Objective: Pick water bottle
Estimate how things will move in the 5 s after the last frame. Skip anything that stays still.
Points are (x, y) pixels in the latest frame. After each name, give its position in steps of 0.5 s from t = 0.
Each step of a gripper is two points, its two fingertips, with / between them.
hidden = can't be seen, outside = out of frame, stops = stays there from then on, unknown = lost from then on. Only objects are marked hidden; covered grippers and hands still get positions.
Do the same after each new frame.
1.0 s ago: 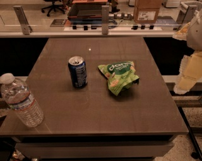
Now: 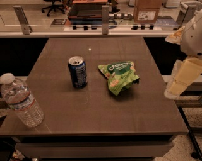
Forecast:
robot gripper: (166, 40)/(166, 95) (147, 47)/(147, 103) (128, 55)/(127, 110) (114, 61)/(111, 116) (107, 64)/(102, 119) (99, 68)/(94, 121) (89, 69)/(84, 121) (78, 71)/(71, 123) (64, 77)/(58, 128) (56, 84)/(48, 140) (50, 84)/(41, 142)

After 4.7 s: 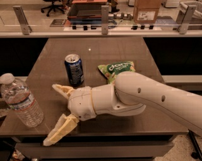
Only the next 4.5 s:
clear plastic water bottle: (22, 101) (22, 101) (22, 101) (22, 101) (21, 100) (20, 98) (19, 99) (20, 98) (22, 88) (24, 78)
robot gripper: (53, 86)/(45, 144) (48, 83)/(39, 141) (43, 81)/(33, 138) (34, 83)/(22, 130) (27, 88)/(18, 122) (24, 92)/(17, 116) (23, 93)/(16, 116) (24, 92)/(17, 116) (27, 83)/(20, 106) (28, 74)/(21, 97)

